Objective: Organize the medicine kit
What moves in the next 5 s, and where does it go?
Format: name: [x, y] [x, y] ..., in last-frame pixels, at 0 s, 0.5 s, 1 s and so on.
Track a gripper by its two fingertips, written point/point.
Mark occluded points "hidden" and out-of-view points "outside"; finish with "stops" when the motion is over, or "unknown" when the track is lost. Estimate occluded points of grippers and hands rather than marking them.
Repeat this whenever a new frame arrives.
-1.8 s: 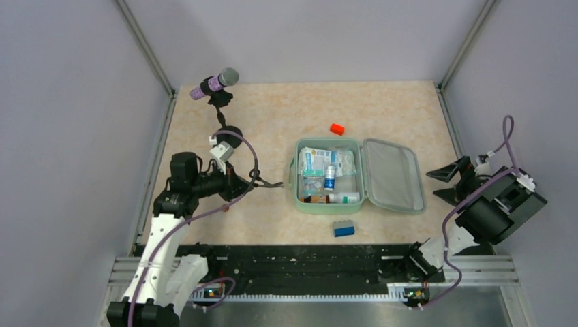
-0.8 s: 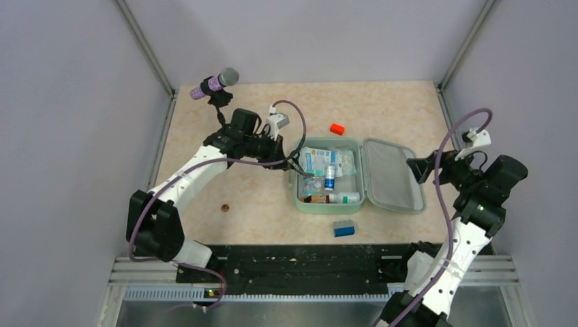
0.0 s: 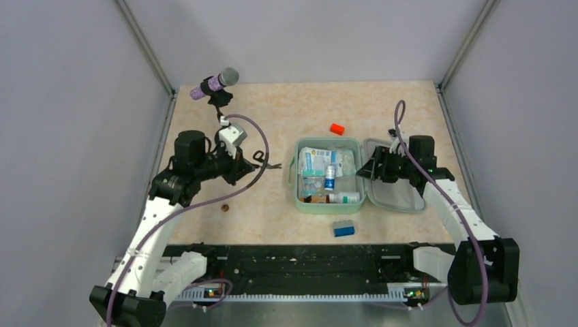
mint green medicine case: [358, 175] [358, 175] [342, 173] [333, 172] [332, 171] [333, 169] [333, 167] [333, 162] [333, 156] [330, 155] [326, 156]
black-handled scissors: [266, 163] [258, 164] [255, 165] [252, 163] [251, 160] [251, 158] [253, 156] [256, 155] [262, 155] [286, 139] [321, 115]
robot's left gripper: [254, 166]/[254, 166] [246, 170]/[246, 170] [243, 172]/[243, 172] [242, 170]/[242, 170] [239, 165]/[239, 165] [240, 165]/[240, 165] [241, 160]/[241, 160] [243, 159]/[243, 159] [249, 159]/[249, 159] [270, 143]/[270, 143] [311, 116]/[311, 116]
robot's right gripper: [357, 173]/[369, 174] [361, 171]/[371, 172] [340, 165]/[348, 164] [362, 164]/[378, 171] [362, 185]/[373, 201] [367, 175]/[376, 189] [373, 170]/[378, 187] [375, 152]/[382, 159] [377, 140]/[386, 140] [386, 132]/[390, 131] [375, 135]/[378, 133]

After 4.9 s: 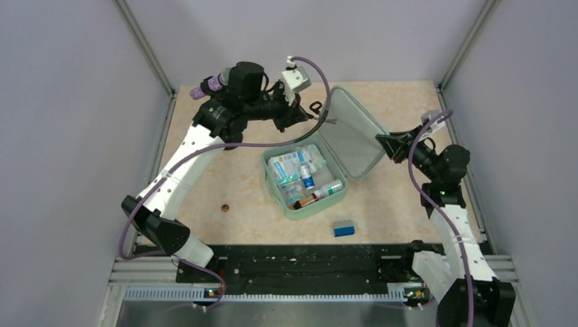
black-handled scissors: [321, 115] hidden hidden [339, 145] stops
robot's left gripper: [307, 117]/[307, 117] [321, 123]/[321, 123] [323, 109]/[319, 120] [318, 92]/[317, 112] [228, 151]/[236, 170] [215, 193]/[226, 202] [221, 198]/[231, 205] [221, 200]/[230, 205] [222, 206]/[228, 210] [227, 205]/[231, 208] [269, 143]/[273, 147]
robot's right gripper: [377, 134]/[380, 133] [367, 139]/[369, 136] stops

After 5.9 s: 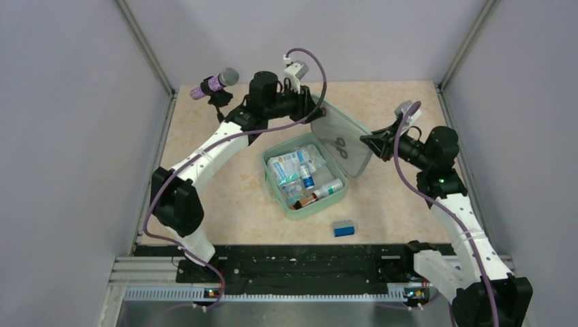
mint green medicine case: [319, 159] [318, 159] [318, 159] [314, 162] [308, 170] [306, 175] stops
small round brown tin: [323, 112] [326, 123] [326, 134] hidden hidden hidden hidden hidden hidden hidden hidden
robot's left gripper: [321, 111]/[325, 113] [327, 120]/[331, 122] [319, 122]/[328, 127] [294, 107]/[306, 120] [255, 134]/[267, 153] [261, 162]/[265, 181] [277, 174]/[273, 191] [286, 182]/[279, 196] [283, 179]/[276, 193] stops
robot's right gripper: [361, 136]/[363, 134] [359, 135]/[361, 133] [359, 135]/[361, 133] [354, 138]/[358, 134] [338, 172]/[343, 159] [349, 167]/[355, 154] [359, 199]/[357, 182] [355, 194]/[352, 178] [349, 183]/[346, 168] [347, 186]/[344, 179] [347, 183]/[346, 183]

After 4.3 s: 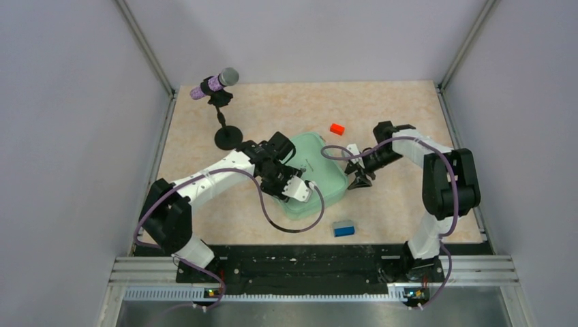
mint green medicine case: [305, 175] [305, 175] [308, 174] [315, 169] [316, 167] [308, 169] [278, 181] [273, 184] [287, 187] stops
robot's left gripper: [283, 179]/[276, 192] [282, 179]/[276, 192] [281, 175]/[276, 190] [273, 152]/[283, 171] [267, 147]/[282, 152] [284, 169]/[286, 170] [256, 178]/[264, 186] [234, 175]/[248, 175] [259, 192]/[266, 193] [236, 171]/[250, 172] [253, 193]/[260, 192]
robot's right gripper: [348, 189]/[343, 177] [347, 184]/[346, 182] [349, 176]/[349, 175] [359, 156]/[359, 156] [359, 153]/[360, 153] [351, 149]/[351, 148] [311, 156]/[311, 156] [315, 163]/[315, 163] [320, 151]/[320, 150] [316, 150]/[316, 149] [315, 154]/[315, 153]

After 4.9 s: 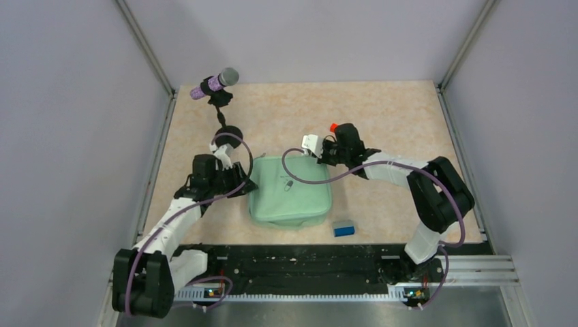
mint green medicine case: [290, 191] [288, 187] [284, 191] [283, 200] [285, 204] [287, 207] [287, 209] [287, 211] [288, 213] stops
robot's left gripper: [250, 188]/[258, 187] [253, 195]/[263, 196] [249, 177]/[259, 180] [238, 171]/[254, 172] [244, 172]/[252, 172] [239, 173]/[253, 174] [269, 173]/[278, 175] [280, 174]/[282, 174] [283, 175]/[283, 175] [274, 176]/[274, 176] [289, 169]/[294, 173]
robot's right gripper: [316, 154]/[316, 153] [310, 155]/[310, 154] [314, 153]/[314, 152] [303, 163]/[303, 162] [304, 164]/[304, 163] [299, 163]/[299, 162] [299, 163]/[299, 163] [299, 164]/[299, 163] [306, 166]/[306, 165] [323, 173]/[322, 172] [323, 173]/[323, 172]

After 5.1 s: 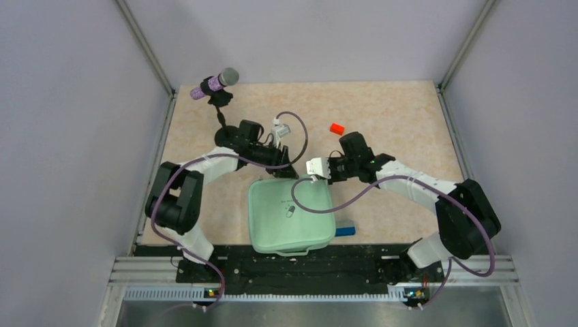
mint green medicine case: [292, 215] [291, 213] [287, 209] [284, 204] [282, 205] [281, 205] [281, 205] [281, 205] [282, 200] [294, 199] [298, 198]
robot's left gripper: [293, 172]/[298, 176] [302, 177]/[302, 177] [287, 171]/[287, 171] [273, 166]/[273, 166] [245, 165]/[254, 163] [247, 167]/[256, 167] [248, 170]/[257, 171] [249, 170]/[258, 171] [253, 178]/[262, 177] [259, 194]/[266, 195] [253, 153]/[265, 160]
robot's right gripper: [323, 172]/[323, 171] [323, 170]/[323, 169] [328, 176]/[328, 175] [340, 197]/[340, 197] [336, 203]/[336, 203] [334, 198]/[334, 197] [330, 201]/[330, 200] [329, 200]/[329, 199] [331, 185]/[331, 185] [323, 161]/[323, 160] [318, 157]/[318, 156]

